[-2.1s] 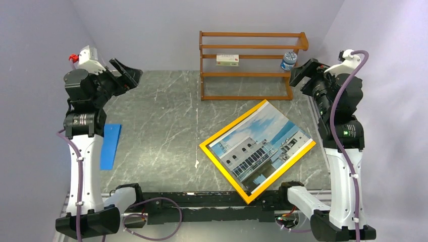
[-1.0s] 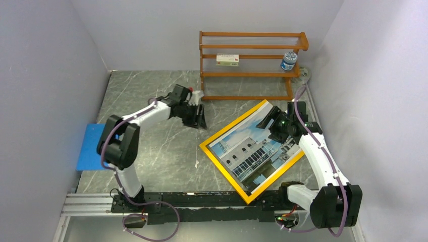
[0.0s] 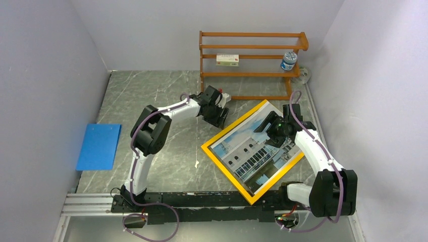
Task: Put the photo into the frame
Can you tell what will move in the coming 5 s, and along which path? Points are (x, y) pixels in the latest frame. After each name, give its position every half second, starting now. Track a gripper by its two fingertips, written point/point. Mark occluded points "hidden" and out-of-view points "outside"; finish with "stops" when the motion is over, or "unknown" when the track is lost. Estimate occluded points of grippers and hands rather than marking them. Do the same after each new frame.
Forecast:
yellow wooden picture frame: (259, 148) (259, 148) (258, 148) (257, 146) (258, 140) (259, 138) (260, 137) (261, 136) (261, 133) (256, 128) (239, 126)
robot's left gripper: (214, 123)/(223, 128) (216, 124)/(227, 129) (221, 129)/(229, 134) (225, 127)/(226, 128) (225, 122)/(226, 123) (221, 123)/(222, 124) (225, 120)/(226, 121) (224, 120)/(226, 121) (220, 114)/(231, 120) (225, 111)/(232, 118) (220, 116)/(222, 118)
robot's right gripper: (256, 131)/(266, 142) (255, 134)/(266, 144) (256, 136)/(266, 147) (256, 136)/(267, 146) (256, 127)/(267, 139) (252, 111)/(258, 127) (239, 101)/(245, 115) (244, 100)/(245, 103) (248, 92)/(250, 95) (243, 88)/(245, 91) (228, 90)/(230, 92)

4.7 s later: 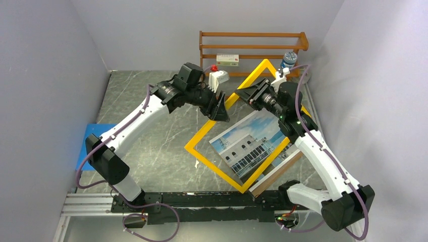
yellow wooden picture frame: (251, 129) (230, 124) (179, 131) (163, 125) (148, 118) (148, 117) (155, 119) (160, 126) stops
robot's left gripper: (223, 114)/(229, 120) (211, 115)/(213, 117) (168, 117)/(171, 119) (131, 104)/(136, 105) (150, 100)/(154, 102) (162, 106)/(165, 108) (179, 122)/(183, 123) (190, 134)/(196, 135) (189, 133)/(205, 136) (202, 143)/(217, 144) (211, 160)/(225, 157)
robot's right gripper: (237, 91)/(238, 93) (223, 83)/(229, 89) (218, 76)/(225, 82) (217, 76)/(225, 82) (226, 82)/(237, 89) (239, 99)/(248, 107) (240, 115)/(250, 124) (239, 128)/(250, 136) (245, 139)/(258, 147) (255, 147)/(270, 154) (256, 151)/(270, 158)

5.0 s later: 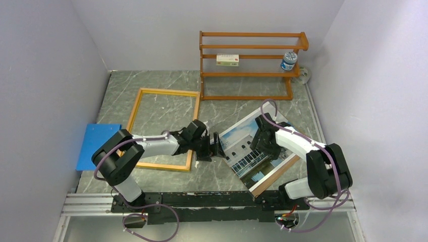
photo of a white building: (259, 144) (259, 144) (261, 143) (261, 143) (259, 143) (254, 144) (249, 144) (244, 143) (249, 147) (268, 157) (269, 157)
clear plastic sheet: (259, 145) (259, 145) (261, 144) (261, 144) (258, 145) (252, 145) (245, 144) (237, 140) (229, 137) (216, 135) (201, 129)
robot's left gripper: (211, 160)/(225, 157) (231, 176)/(242, 170) (240, 176)/(244, 172) (239, 176)/(239, 176) (237, 172)/(237, 172) (223, 168)/(223, 168) (217, 149)/(217, 149) (208, 135)/(208, 135) (198, 124)/(198, 124) (194, 122)/(194, 122) (180, 102)/(180, 102)
robot's right gripper: (256, 151)/(270, 158) (256, 150)/(270, 158) (258, 149)/(271, 158) (258, 150)/(270, 157) (257, 152)/(271, 160) (258, 144)/(272, 152) (260, 145)/(275, 152) (261, 142)/(276, 149) (266, 135)/(282, 142) (258, 122)/(272, 129) (243, 109)/(256, 113)

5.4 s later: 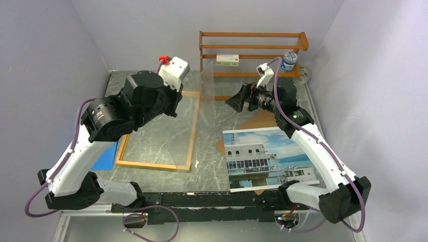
clear plastic sheet: (192, 122) (186, 119) (189, 128) (193, 138) (194, 142) (205, 135) (221, 113) (237, 92) (239, 81) (230, 78) (219, 78)
robot's left gripper: (182, 96)/(182, 96) (185, 96)/(185, 96) (188, 95)/(188, 95) (186, 102)/(186, 102) (183, 98)/(186, 102) (167, 86)/(188, 102) (168, 81)/(191, 92) (188, 88)/(208, 94) (177, 63)/(186, 64) (183, 59)/(185, 66) (179, 69)/(179, 72)
robot's right gripper: (227, 100)/(240, 97) (219, 94)/(229, 83) (215, 96)/(220, 83) (218, 107)/(217, 101) (226, 107)/(226, 107) (234, 97)/(234, 97) (253, 76)/(253, 76) (270, 60)/(270, 60) (263, 49)/(263, 49) (260, 44)/(260, 44) (260, 39)/(260, 39)

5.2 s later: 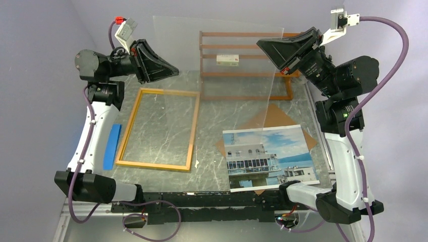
clear plastic sheet: (215, 78) (209, 73) (204, 67) (199, 61) (200, 54) (201, 69) (191, 89) (179, 109) (171, 117) (169, 120) (166, 123)
robot's left gripper: (178, 71)/(178, 72) (170, 66)/(170, 66) (167, 54)/(167, 54) (162, 42)/(162, 42) (160, 33)/(160, 33) (158, 51)/(164, 48) (124, 100)/(141, 90) (125, 124)/(137, 112) (127, 125)/(135, 118) (138, 136)/(141, 132) (128, 132)/(138, 122)
robot's right gripper: (260, 39)/(260, 39) (256, 59)/(263, 47) (244, 73)/(250, 61) (242, 80)/(243, 72) (238, 76)/(238, 74) (234, 78)/(234, 78) (229, 89)/(229, 89) (211, 96)/(211, 96) (199, 97)/(199, 97) (195, 101)/(195, 101) (193, 105)/(193, 106)

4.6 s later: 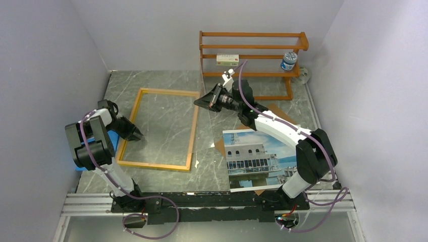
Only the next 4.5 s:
yellow wooden picture frame: (161, 128) (161, 128) (165, 126) (170, 127) stops
robot's left gripper: (139, 138)/(142, 135) (123, 126)/(135, 114) (126, 122)/(135, 113) (135, 126)/(137, 123) (130, 134)/(136, 128) (128, 131)/(131, 128) (128, 133)/(132, 129) (129, 133)/(133, 129) (130, 133)/(136, 128) (133, 134)/(139, 127)
robot's right gripper: (195, 102)/(195, 102) (192, 106)/(192, 106) (190, 102)/(190, 102) (188, 101)/(188, 101) (183, 110)/(183, 110) (181, 110)/(181, 110) (180, 108)/(181, 108) (178, 108)/(178, 108) (179, 108)/(179, 108) (182, 111)/(182, 111)

